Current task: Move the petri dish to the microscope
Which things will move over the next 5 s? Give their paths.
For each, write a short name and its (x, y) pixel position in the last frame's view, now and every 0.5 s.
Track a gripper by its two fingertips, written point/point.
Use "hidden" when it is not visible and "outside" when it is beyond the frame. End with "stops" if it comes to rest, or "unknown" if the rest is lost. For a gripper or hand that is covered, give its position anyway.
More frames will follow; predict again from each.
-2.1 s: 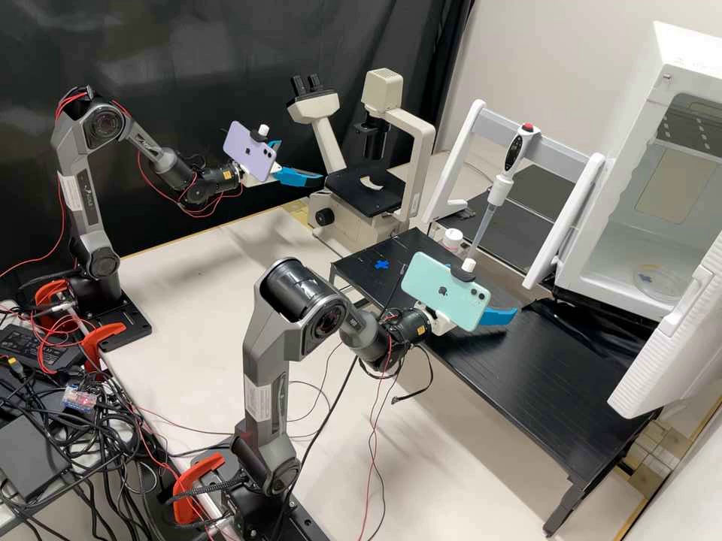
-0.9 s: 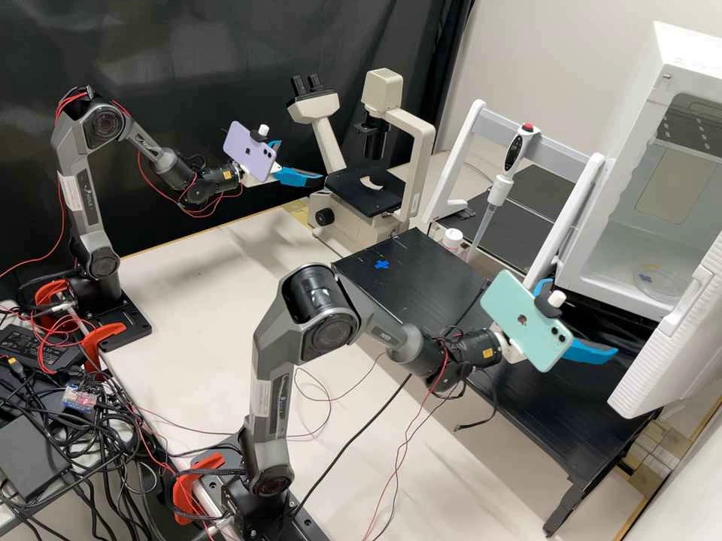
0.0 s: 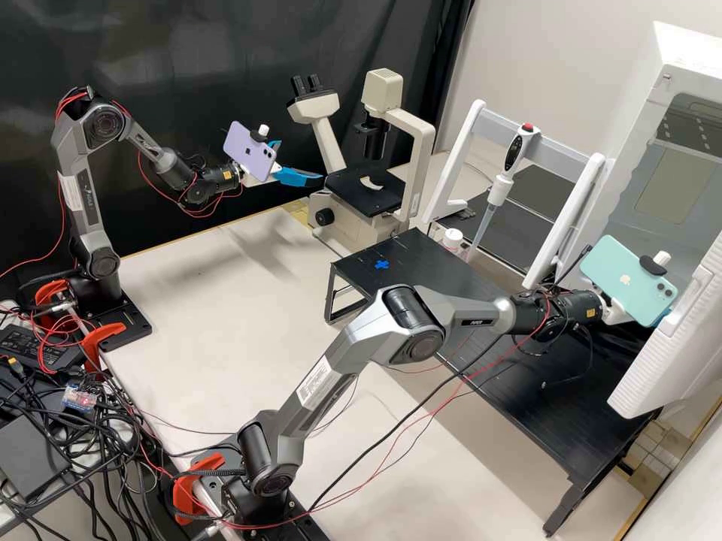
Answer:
clear petri dish: hidden hidden (658, 283) (658, 283) hidden hidden hidden hidden hidden (602, 272) (489, 220)
robot's right gripper: (700, 324)/(643, 267) (702, 310)/(644, 257) (689, 302)/(629, 256) (682, 296)/(644, 265) (681, 303)/(643, 272) (680, 304)/(641, 273) (681, 310)/(641, 279) (694, 312)/(653, 279) (680, 313)/(640, 276) (632, 293)/(590, 257) (509, 222)/(464, 202)

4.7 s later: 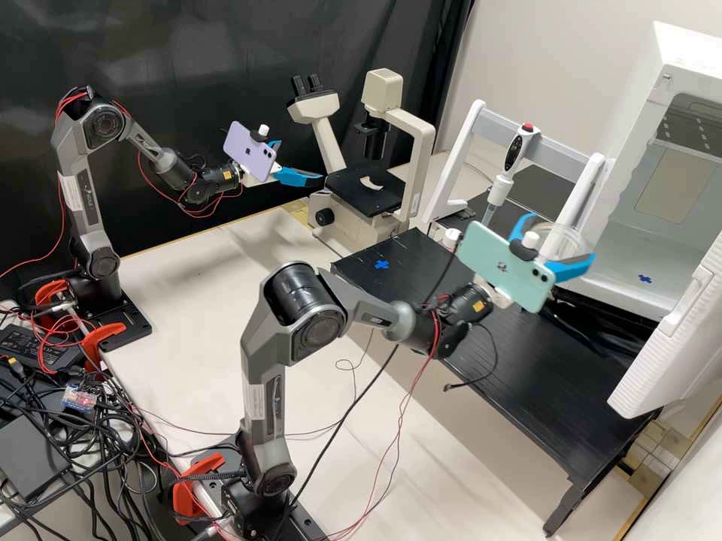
clear petri dish: (560, 242) (442, 205) (404, 191) hidden hidden hidden hidden hidden hidden hidden hidden
robot's right gripper: (589, 256)/(544, 225) (470, 209)/(426, 193) (430, 193)/(389, 182) (404, 182)/(364, 176) (400, 190)/(363, 181) (381, 181)/(343, 175) (399, 191)/(363, 184) (391, 191)/(355, 183) (385, 191)/(349, 182) (398, 195)/(343, 182) (386, 197)/(330, 186)

